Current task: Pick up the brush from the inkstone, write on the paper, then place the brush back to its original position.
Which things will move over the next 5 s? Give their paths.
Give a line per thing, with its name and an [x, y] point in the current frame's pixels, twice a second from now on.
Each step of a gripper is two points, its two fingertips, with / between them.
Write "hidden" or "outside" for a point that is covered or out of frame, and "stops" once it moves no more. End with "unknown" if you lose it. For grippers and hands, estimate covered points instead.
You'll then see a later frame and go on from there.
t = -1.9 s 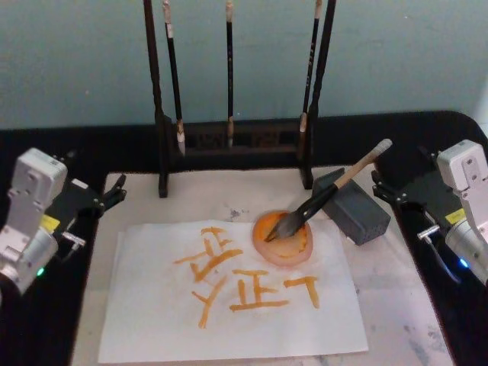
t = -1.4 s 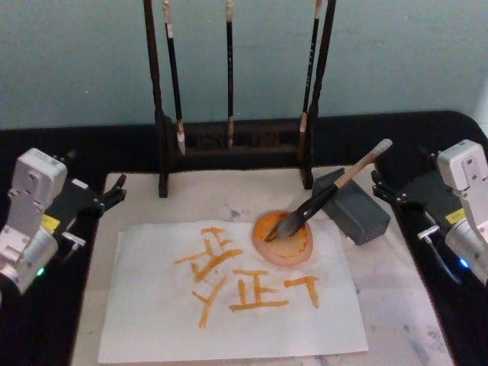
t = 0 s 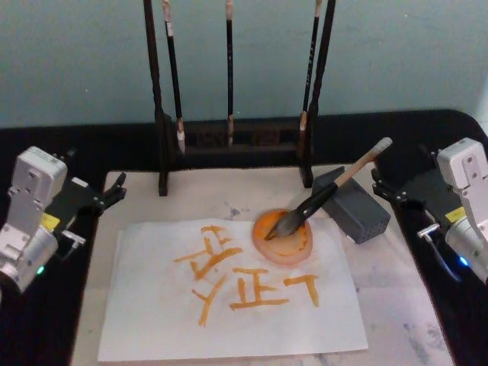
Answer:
robot's right gripper: [374, 169]/[418, 144] [375, 165]/[418, 151] [371, 159]/[402, 171] [364, 150]/[389, 170] [357, 140]/[378, 164] [348, 139]/[367, 162] [347, 138]/[367, 161] [347, 138]/[367, 161] [349, 139]/[366, 160] [354, 145]/[361, 154] [356, 148]/[360, 152]

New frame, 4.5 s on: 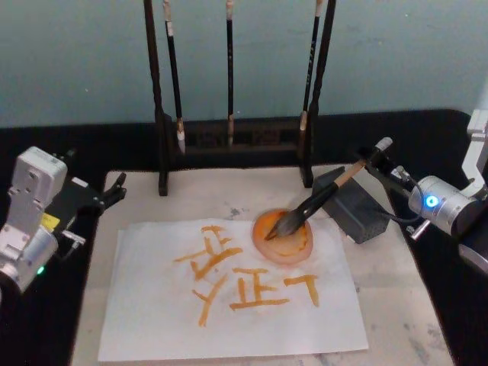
large calligraphy brush with wooden handle: [327, 193] [327, 193] [329, 191] [335, 176] [334, 161] [331, 156] [326, 161] [322, 166] [332, 186] [344, 205] [346, 215]
robot's right gripper: [354, 145]/[361, 154] [356, 148]/[360, 152] [357, 147]/[360, 151] [361, 127]/[365, 131] [358, 107]/[362, 111] [345, 98]/[350, 99] [327, 104]/[333, 101] [322, 112]/[328, 107] [328, 131]/[334, 125] [339, 151]/[344, 145] [341, 164]/[346, 157]

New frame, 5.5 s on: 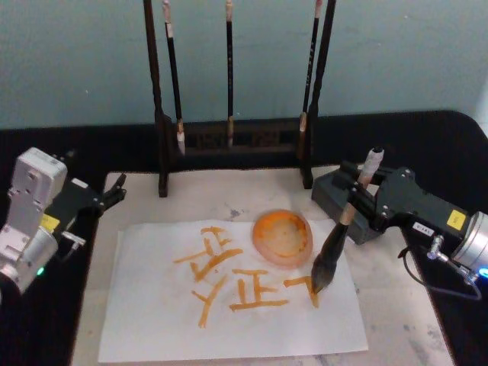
large calligraphy brush with wooden handle: [345, 222] [345, 226] [350, 224] [356, 222] [359, 215] [355, 188] [347, 179] [339, 176] [331, 173] [327, 178] [325, 185]
robot's right gripper: [336, 170]/[341, 163] [335, 175]/[340, 168] [342, 174]/[347, 167] [348, 173]/[353, 166] [352, 167]/[357, 160] [358, 130]/[363, 125] [365, 97]/[369, 97] [360, 105]/[363, 108] [356, 121]/[359, 126] [353, 130]/[356, 135] [351, 136]/[354, 141]

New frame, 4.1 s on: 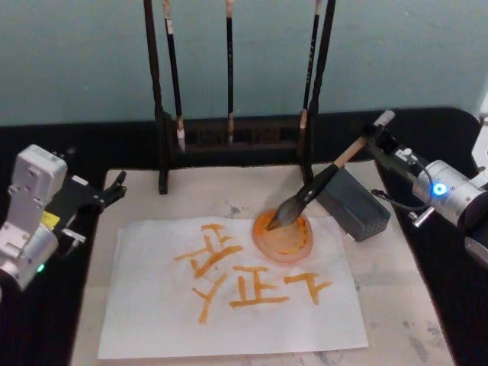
large calligraphy brush with wooden handle: [329, 172] [327, 179] [325, 186] [325, 189] stops
robot's right gripper: [356, 124]/[359, 128] [352, 131]/[355, 136] [351, 137]/[354, 142] [353, 141]/[356, 145] [354, 141]/[357, 145] [349, 135]/[358, 149] [346, 130]/[362, 154] [348, 132]/[365, 157] [365, 144]/[380, 168] [366, 145]/[385, 163] [331, 159]/[371, 144]

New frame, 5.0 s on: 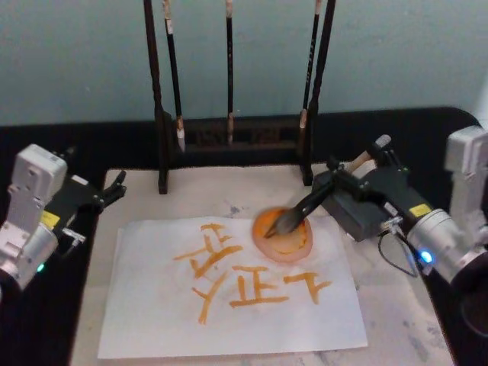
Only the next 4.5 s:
robot's right gripper: [331, 159]/[371, 144] [315, 177]/[355, 153] stops

